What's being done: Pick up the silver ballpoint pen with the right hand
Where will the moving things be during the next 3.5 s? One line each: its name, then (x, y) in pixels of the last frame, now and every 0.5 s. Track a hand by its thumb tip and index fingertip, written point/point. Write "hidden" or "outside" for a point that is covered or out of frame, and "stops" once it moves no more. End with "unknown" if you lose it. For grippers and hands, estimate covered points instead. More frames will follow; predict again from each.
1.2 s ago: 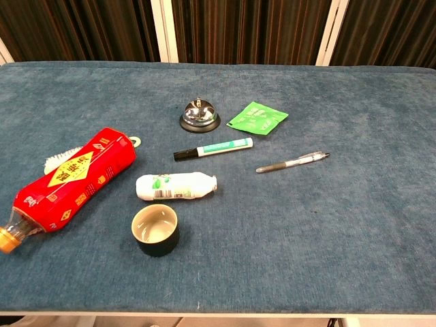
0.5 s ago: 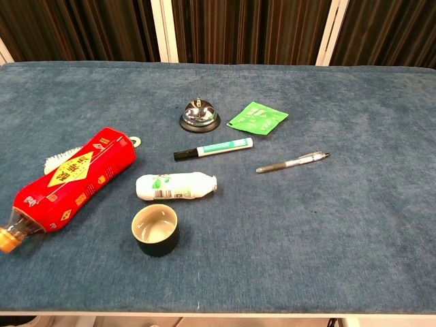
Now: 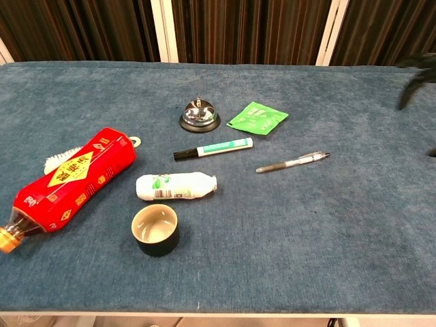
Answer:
silver ballpoint pen: (293, 162) (293, 162) (293, 162) (294, 162) (296, 163) (296, 152) (306, 83) (320, 3)
right robot hand: (428, 154)/(400, 108) (320, 151)/(305, 128) (310, 170)/(300, 155) (304, 168)/(298, 159) (302, 168)/(300, 160) (302, 157)/(302, 149) (311, 89)/(311, 80) (323, 11)/(323, 1)

